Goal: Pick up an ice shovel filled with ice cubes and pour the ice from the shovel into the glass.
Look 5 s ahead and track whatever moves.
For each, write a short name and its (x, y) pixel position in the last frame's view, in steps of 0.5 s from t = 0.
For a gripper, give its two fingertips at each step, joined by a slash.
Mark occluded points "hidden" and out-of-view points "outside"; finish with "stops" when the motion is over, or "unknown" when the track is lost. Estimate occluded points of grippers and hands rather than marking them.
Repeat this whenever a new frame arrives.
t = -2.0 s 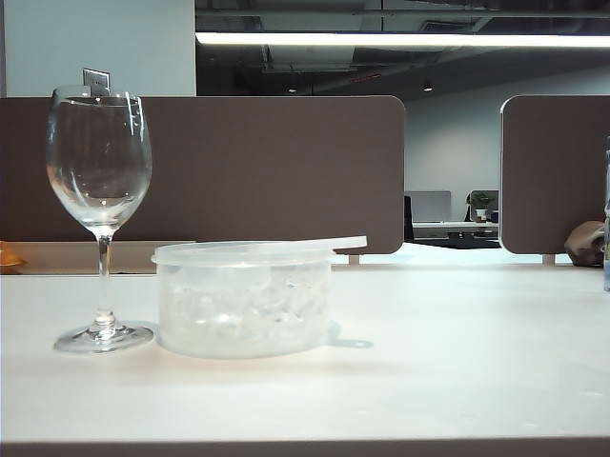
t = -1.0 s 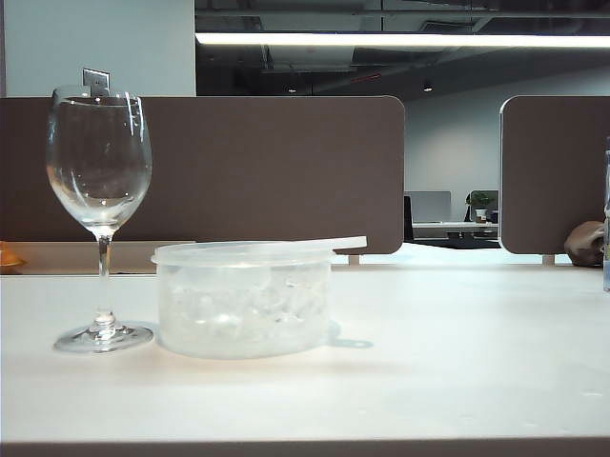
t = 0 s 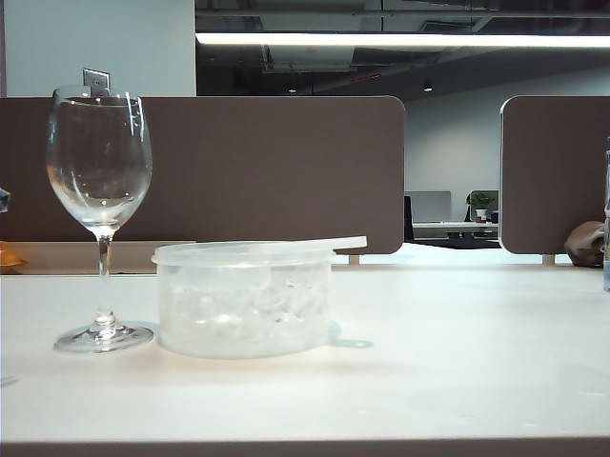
robot's right gripper: outside outside outside outside (433, 160)/(444, 174) (401, 220)/(411, 234) (363, 184)/(370, 199) (350, 180)/(356, 197) (363, 171)/(375, 203) (326, 200)/(342, 249) (331, 219)/(347, 264)

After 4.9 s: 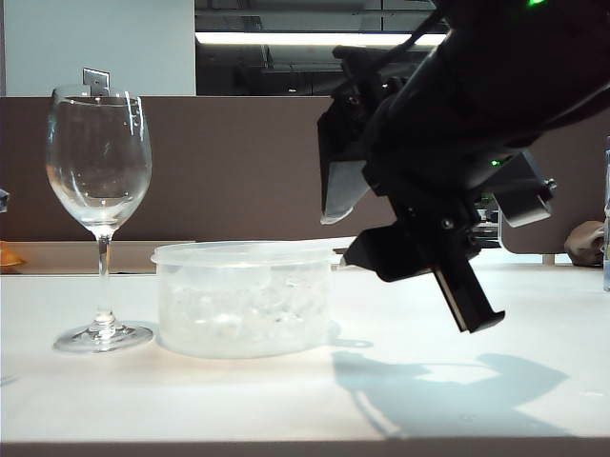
white plastic ice shovel: (264, 269) (264, 269) (264, 269) (264, 269) (264, 269) (258, 261) (255, 249) (262, 241) (269, 219) (274, 158) (255, 77)
ice cubes: (236, 288) (236, 288) (236, 288) (236, 288) (236, 288) (231, 280) (229, 268) (237, 260) (244, 238) (249, 176) (231, 96)
robot's right gripper: (330, 219)/(346, 265) (336, 211)/(348, 253) (326, 228)/(338, 268) (343, 233)/(354, 268) (328, 231)/(339, 267) (333, 236)/(338, 253) (338, 230)/(340, 240) (339, 227)/(341, 236) (359, 203)/(361, 212) (367, 133)/(368, 141) (339, 46)/(340, 55)

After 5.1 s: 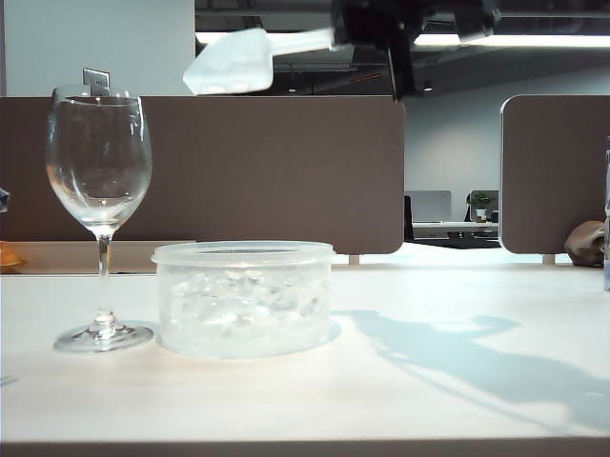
white plastic ice shovel: (249, 58) (229, 22) (220, 24) (190, 26) (175, 27) (175, 40) (180, 43) (189, 43) (265, 54) (321, 198) (270, 250)
ice cubes: (226, 77) (206, 42) (196, 46) (154, 54) (135, 84) (129, 109) (121, 114) (100, 197) stops
robot's right gripper: (336, 33)/(337, 42) outside/(316, 5) outside/(306, 8) outside/(270, 8) outside/(264, 6) (261, 17)/(264, 26) (264, 10)/(267, 19) (265, 6)/(268, 15) (335, 4)/(339, 11) (372, 157)/(378, 164) (320, 215)/(325, 222)

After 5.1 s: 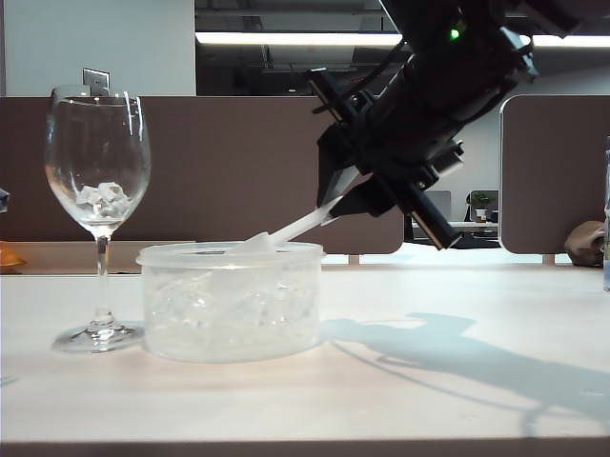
ice cubes: (103, 201) (89, 201) stops
round translucent ice container: (232, 302) (215, 306) stops
clear wine glass: (100, 205) (85, 206) stops
robot's right gripper: (317, 217)/(322, 224) (344, 187)/(395, 240) (548, 190)/(553, 192) (603, 187)/(608, 187) outside outside outside outside outside stops

